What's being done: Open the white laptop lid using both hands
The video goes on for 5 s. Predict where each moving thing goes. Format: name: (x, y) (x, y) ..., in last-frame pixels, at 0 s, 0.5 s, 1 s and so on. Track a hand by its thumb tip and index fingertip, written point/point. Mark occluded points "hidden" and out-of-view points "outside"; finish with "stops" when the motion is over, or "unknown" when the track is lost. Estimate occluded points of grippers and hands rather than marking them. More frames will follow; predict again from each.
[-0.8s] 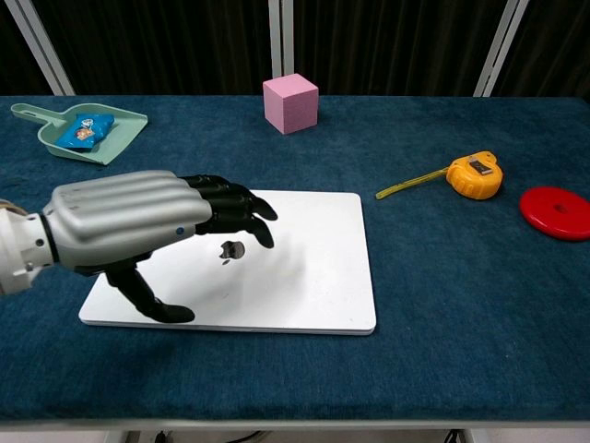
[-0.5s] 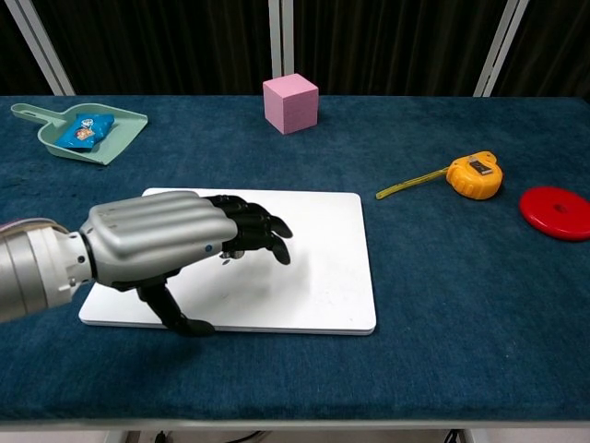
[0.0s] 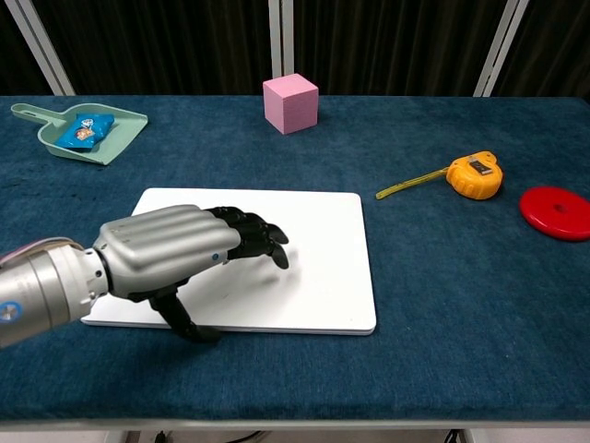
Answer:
white laptop: (240, 260) (244, 254) (245, 227) (246, 205) (248, 195) (250, 193) (253, 193) (255, 160) (253, 131) (254, 119) (254, 114)
left robot hand: (219, 336)/(286, 267) (232, 321)/(289, 249) (228, 265)/(269, 181) (227, 216)/(256, 125) (231, 194)/(255, 100) (236, 188)/(259, 96) (239, 155)/(261, 68) (234, 89)/(255, 12) (223, 42)/(244, 0) outside outside
right robot hand: outside outside outside (551, 291)/(495, 214) (451, 311)/(371, 242) (363, 287)/(297, 227) (338, 288)/(283, 234) (330, 277)/(281, 226) (328, 265)/(283, 215) (329, 261)/(285, 213) (330, 259)/(286, 212)

